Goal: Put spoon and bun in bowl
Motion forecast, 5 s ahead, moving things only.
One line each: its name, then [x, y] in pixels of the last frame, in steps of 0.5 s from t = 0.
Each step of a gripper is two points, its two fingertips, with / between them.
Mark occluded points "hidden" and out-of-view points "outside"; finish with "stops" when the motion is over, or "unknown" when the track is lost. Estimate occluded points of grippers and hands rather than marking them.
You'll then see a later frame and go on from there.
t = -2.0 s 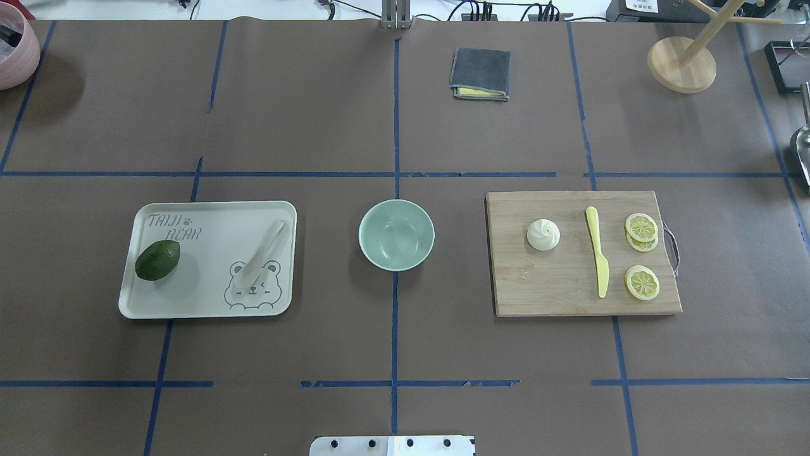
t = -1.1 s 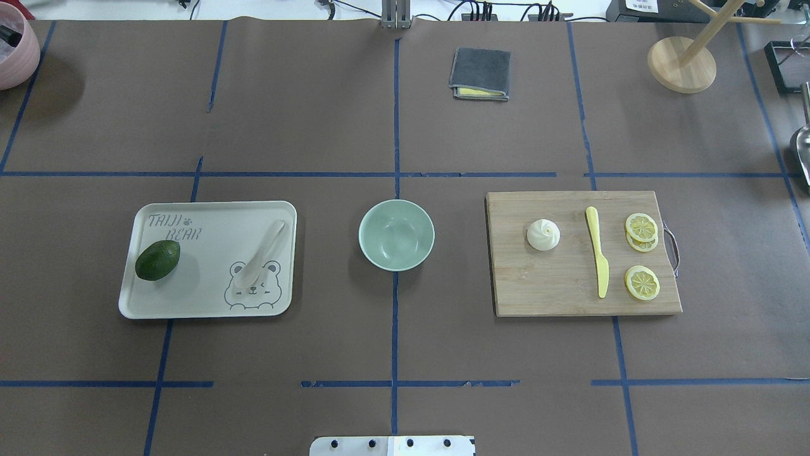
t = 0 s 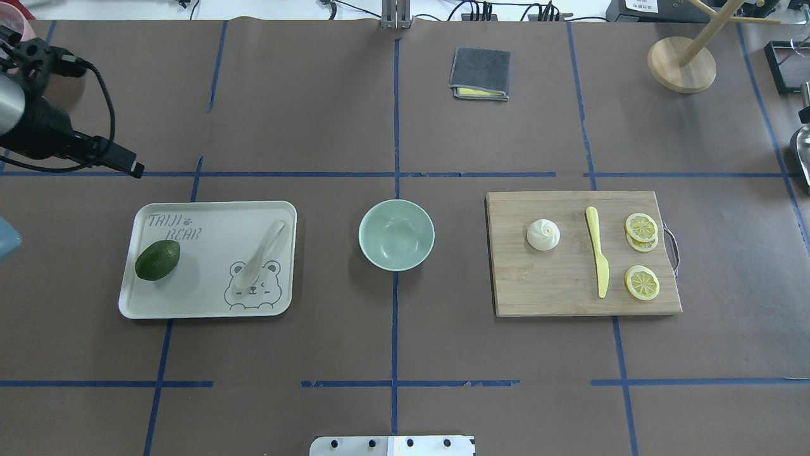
white soup spoon: [259, 257] [259, 257] [259, 257] [259, 257] [259, 257] [259, 257] [259, 257] [257, 255] [253, 247] [252, 238] [265, 226]
robot's left gripper: [93, 160]/[138, 171] [176, 195]/[221, 202] [214, 224]/[259, 229] [235, 236]/[278, 241] [244, 241]/[282, 246] [247, 245]/[280, 249] [251, 248]/[278, 252] [259, 249]/[272, 251] [258, 243]/[267, 245] [243, 213]/[252, 213] [260, 198]/[269, 198]
robot's right gripper: [804, 119]/outside [765, 117]/[809, 125] [725, 127]/[771, 138] [695, 135]/[742, 146] [665, 137]/[713, 149] [633, 149]/[682, 160] [622, 152]/[671, 164] [608, 158]/[657, 169] [588, 170]/[637, 180] [542, 200]/[591, 206] [518, 218]/[563, 222]

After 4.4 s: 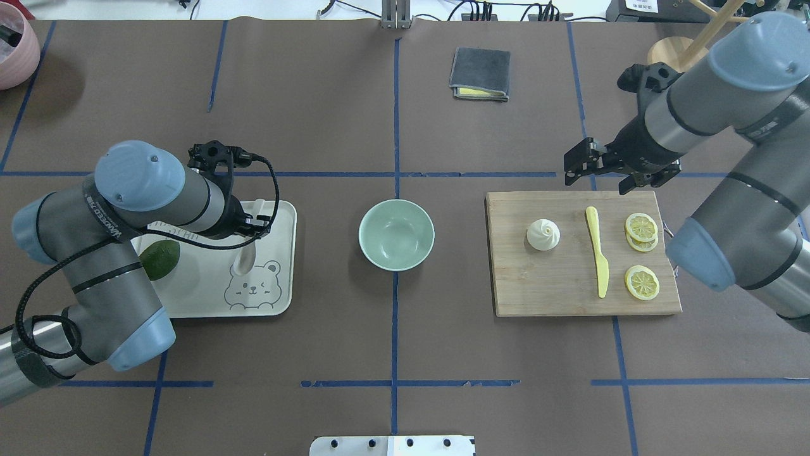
white soup spoon: [249, 241] [262, 228] [275, 216] [287, 204] [331, 208] [364, 213] [379, 216] [393, 217] [396, 226] stops
white steamed bun: [543, 234] [541, 235] [540, 235] [538, 236] [539, 233] [543, 225] [545, 216] [545, 215] [542, 212] [508, 210] [466, 215]
robot's left gripper: [244, 220]/[253, 221] [256, 199]/[266, 199] [266, 196]/[276, 196] [294, 192]/[304, 191] [338, 199]/[348, 197] [367, 205]/[376, 202] [374, 204]/[382, 201] [385, 203]/[396, 200] [368, 207]/[409, 193] [334, 192]/[378, 178] [240, 157]/[289, 150]
robot's right gripper: [550, 193]/[600, 200] [521, 215]/[567, 219] [516, 223]/[561, 227] [527, 227]/[549, 229] [536, 225]/[542, 226] [544, 212]/[549, 212] [544, 206]/[549, 207] [545, 204]/[549, 205] [543, 203]/[547, 203] [513, 196]/[517, 196] [453, 208]/[458, 208]

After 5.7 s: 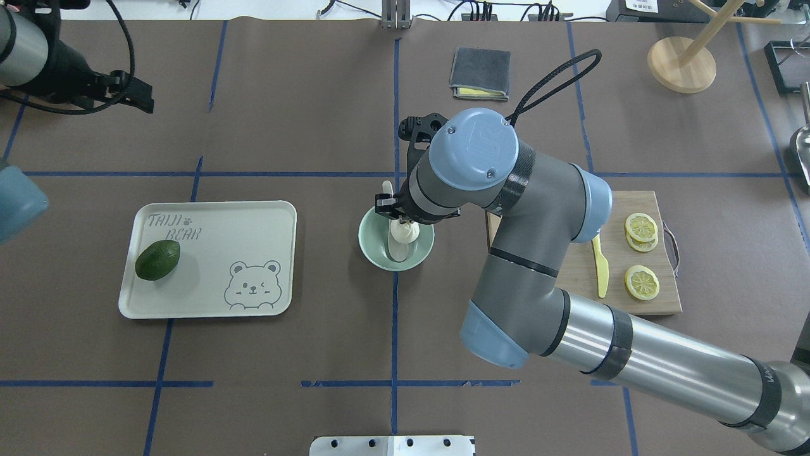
robot's left gripper: [96, 103]/[151, 107] outside/[42, 99] outside outside outside outside outside outside outside outside outside
robot's right gripper: [405, 217]/[409, 218] [385, 215]/[414, 218] [394, 211]/[446, 214] [502, 186]/[556, 183] [665, 151]/[717, 142] [806, 142]/outside outside outside stops

